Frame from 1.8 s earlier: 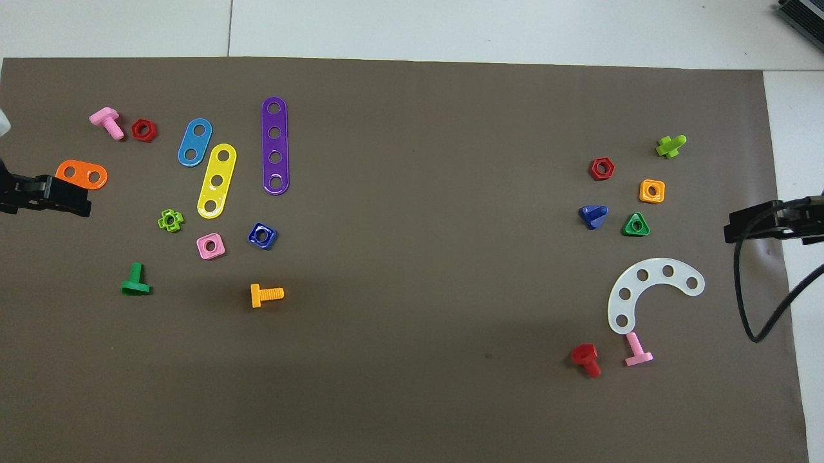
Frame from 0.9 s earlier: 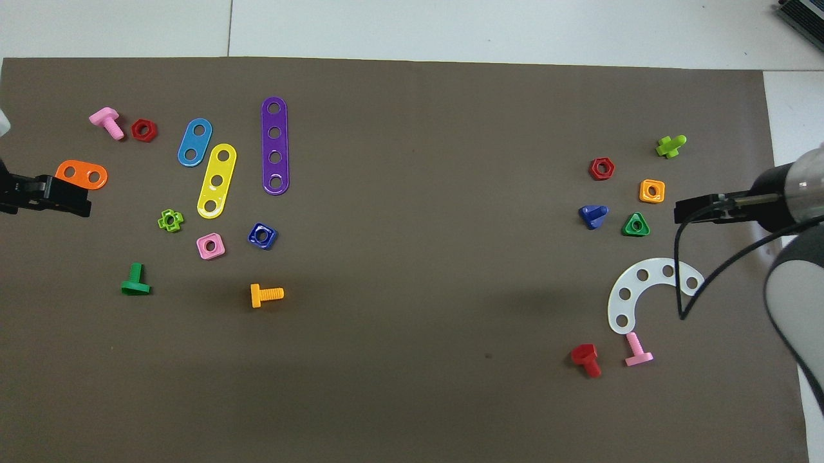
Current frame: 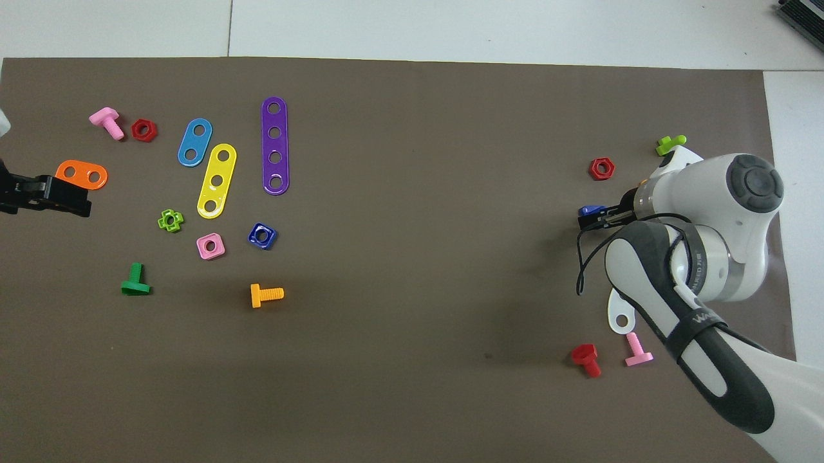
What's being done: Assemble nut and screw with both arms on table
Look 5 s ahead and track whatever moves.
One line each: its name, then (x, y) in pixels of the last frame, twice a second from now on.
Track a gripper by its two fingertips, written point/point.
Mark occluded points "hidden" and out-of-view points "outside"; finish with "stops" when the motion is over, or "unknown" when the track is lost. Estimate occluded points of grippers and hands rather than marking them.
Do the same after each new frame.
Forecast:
blue screw: (592, 216) (592, 216) (592, 216) (592, 206) (566, 198) (493, 197) hidden (384, 233) stops
robot's left gripper: (82, 208)/(13, 206) (82, 208)/(13, 206) (83, 208)/(15, 206) (92, 201)/(26, 198) (193, 197)/(142, 189) (244, 212)/(203, 202) (273, 220)/(240, 205) (273, 234)/(242, 216) (276, 240)/(252, 225) (272, 238)/(255, 227) (270, 218)/(250, 210)
robot's right gripper: (626, 212)/(585, 222) (606, 218)/(589, 223) (605, 217)/(587, 221) (600, 217)/(592, 219) (584, 195)/(575, 196) (468, 212)/(458, 212) (402, 242)/(393, 242) (392, 239)/(384, 240) (436, 214)/(395, 210) (612, 183)/(554, 173) (772, 210)/(704, 198)

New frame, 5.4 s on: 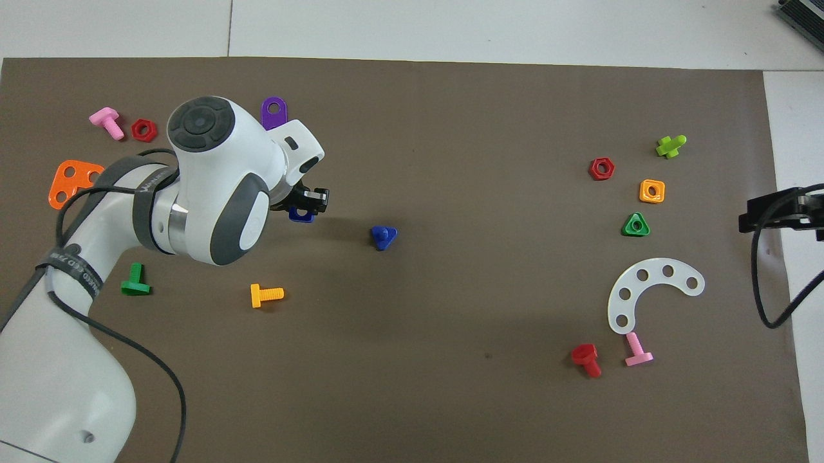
blue square nut: (301, 211) (359, 219) (378, 230) (383, 235) stops
robot's left gripper: (314, 207)/(291, 205) (373, 214)/(350, 215) (388, 223)/(365, 224) (393, 225)/(370, 226) (395, 230)/(373, 230) (395, 234)/(373, 235) (405, 234)/(365, 235) (361, 182)/(313, 190) (207, 141)/(157, 146) (109, 183)/(51, 181) (73, 203)/(1, 198)

